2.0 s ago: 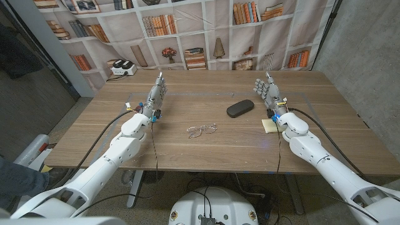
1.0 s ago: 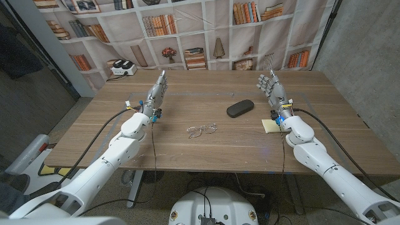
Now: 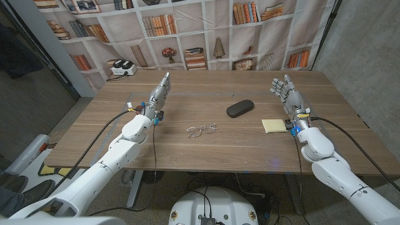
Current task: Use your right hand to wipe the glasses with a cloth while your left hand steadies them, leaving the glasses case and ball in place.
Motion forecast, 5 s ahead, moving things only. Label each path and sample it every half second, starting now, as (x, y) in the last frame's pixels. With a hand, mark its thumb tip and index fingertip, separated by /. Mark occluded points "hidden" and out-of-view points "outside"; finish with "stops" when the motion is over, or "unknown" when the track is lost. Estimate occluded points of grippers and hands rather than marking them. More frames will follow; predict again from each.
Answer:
right robot hand: (286, 75)/(274, 79) (289, 79)/(280, 82) (281, 87)/(281, 85) (277, 92)/(284, 87) (277, 99)/(285, 92) (275, 105)/(284, 96) (274, 110)/(282, 100) (272, 114)/(281, 105) (271, 118)/(280, 109) (270, 121)/(280, 113) (270, 124)/(279, 116)

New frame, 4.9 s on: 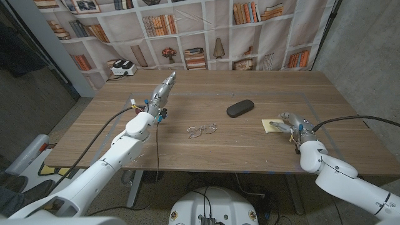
yellow cloth: (274, 126) (274, 126) (273, 125) (273, 125) (273, 124) (271, 119) (267, 114) (262, 109) (258, 106) (255, 105) (254, 105)
left robot hand: (175, 72)/(174, 75) (175, 71)/(176, 74) (173, 70)/(175, 75) (172, 69)/(175, 75) (171, 69)/(174, 74) (171, 69)/(173, 74) (175, 74)/(174, 76) (180, 82)/(176, 80) (186, 92)/(179, 86) (194, 102)/(186, 92) (197, 111)/(189, 99)
right robot hand: (270, 123)/(279, 115) (270, 127)/(279, 119) (271, 127)/(277, 119) (272, 127)/(276, 119) (272, 125)/(276, 119) (270, 120)/(275, 114) (267, 115)/(271, 109) (261, 110)/(267, 104) (258, 106)/(263, 100) (256, 105)/(261, 99) (254, 105)/(259, 99)

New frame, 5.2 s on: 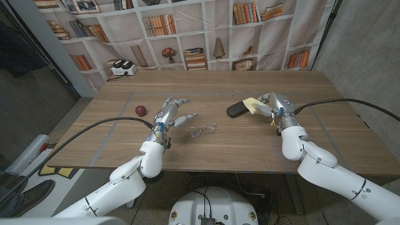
yellow cloth: (254, 105) (253, 106) (252, 106) (252, 106) (251, 106) (251, 106) (250, 105) (245, 103) (241, 101) (239, 96) (236, 92)
clear-framed eyeglasses: (202, 131) (202, 131) (202, 131) (201, 130) (201, 129) (200, 128) (201, 126) (201, 122) (202, 116) (209, 104) (217, 94)
left robot hand: (197, 114)/(189, 101) (196, 121)/(190, 110) (196, 131)/(193, 121) (199, 132)/(194, 124) (198, 130)/(194, 124) (197, 129)/(195, 124) (197, 128)/(195, 123) (198, 124)/(196, 119) (199, 118)/(198, 113) (205, 107)/(204, 101) (212, 98)/(211, 93)
right robot hand: (254, 105)/(259, 99) (253, 106)/(258, 99) (252, 106)/(258, 100) (252, 106)/(257, 100) (251, 106)/(256, 100) (251, 106)/(256, 100) (250, 105)/(255, 99) (245, 104)/(250, 97) (241, 102)/(246, 95) (239, 97)/(244, 89) (237, 93)/(241, 86)

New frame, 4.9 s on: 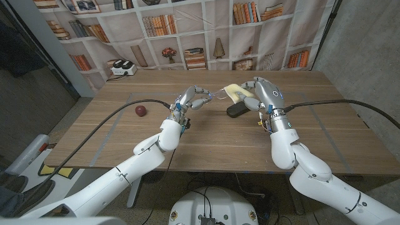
yellow cloth: (236, 92) (235, 92) (234, 92) (233, 92) (236, 88) (239, 86) (239, 87) (236, 90) (238, 88) (241, 84) (236, 91)
clear-framed eyeglasses: (216, 95) (220, 91) (223, 86) (227, 85) (227, 88) (227, 89) (227, 86) (228, 84) (229, 86) (228, 88) (230, 84)
left robot hand: (211, 99)/(210, 94) (215, 95)/(214, 89) (217, 91)/(217, 85) (220, 90)/(221, 83) (221, 92)/(221, 86) (222, 93)/(221, 87) (222, 90)/(220, 85) (223, 89)/(221, 84) (224, 90)/(222, 85) (223, 92)/(221, 86) (225, 88)/(224, 83)
right robot hand: (238, 93)/(241, 86) (235, 92)/(240, 86) (234, 92)/(239, 86) (233, 92)/(238, 86) (236, 89)/(241, 83) (240, 87)/(245, 81) (240, 88)/(245, 82) (238, 91)/(242, 85) (239, 88)/(244, 82) (242, 85)/(247, 79) (236, 91)/(241, 85)

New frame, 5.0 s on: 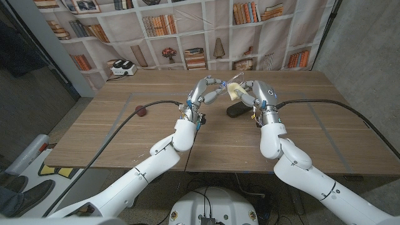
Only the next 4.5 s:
yellow cloth: (236, 91) (238, 88) (242, 84) (244, 84) (239, 88) (239, 89) (239, 89) (239, 89) (236, 90) (235, 89)
clear-framed eyeglasses: (230, 84) (230, 88) (229, 92) (229, 89) (230, 86) (228, 86) (227, 87) stops
right robot hand: (236, 91)/(241, 85) (239, 88)/(244, 83) (243, 84)/(248, 79) (246, 86)/(251, 80) (240, 89)/(245, 83) (240, 89)/(245, 84) (240, 90)/(245, 84) (240, 91)/(244, 84) (237, 90)/(241, 84) (236, 89)/(241, 83)

